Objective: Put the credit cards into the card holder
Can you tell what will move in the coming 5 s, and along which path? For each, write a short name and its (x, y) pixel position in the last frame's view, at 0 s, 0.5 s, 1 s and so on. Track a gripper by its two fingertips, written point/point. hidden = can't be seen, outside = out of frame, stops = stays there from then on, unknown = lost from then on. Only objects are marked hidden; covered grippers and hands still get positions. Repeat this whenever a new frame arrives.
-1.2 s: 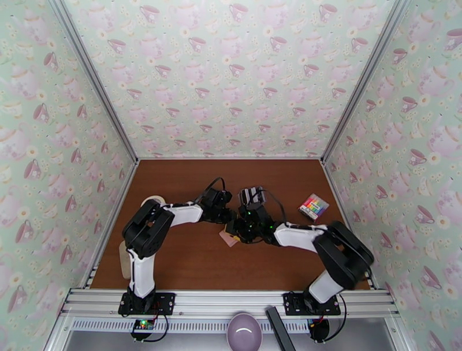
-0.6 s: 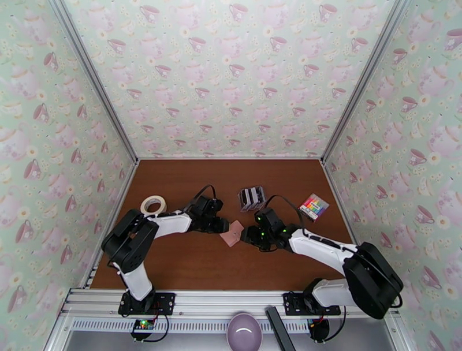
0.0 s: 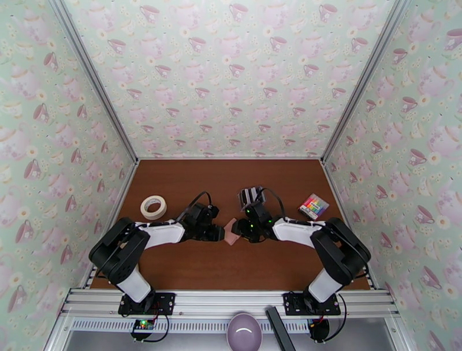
pink card holder: (232, 231) (226, 224) stops
left gripper: (224, 240)/(222, 227) (224, 240)/(218, 224) (220, 237)/(212, 224) (200, 219)/(175, 212) (181, 214)/(152, 210) (170, 216)/(141, 216) (170, 216)/(138, 220) (168, 207)/(137, 211) (168, 197)/(136, 200) (176, 198)/(148, 199) (176, 198)/(148, 199)
right gripper: (233, 233)/(238, 225) (225, 222)/(231, 215) (226, 214)/(235, 207) (249, 200)/(269, 194) (267, 201)/(292, 197) (276, 202)/(303, 202) (276, 199)/(305, 200) (280, 197)/(309, 199) stops

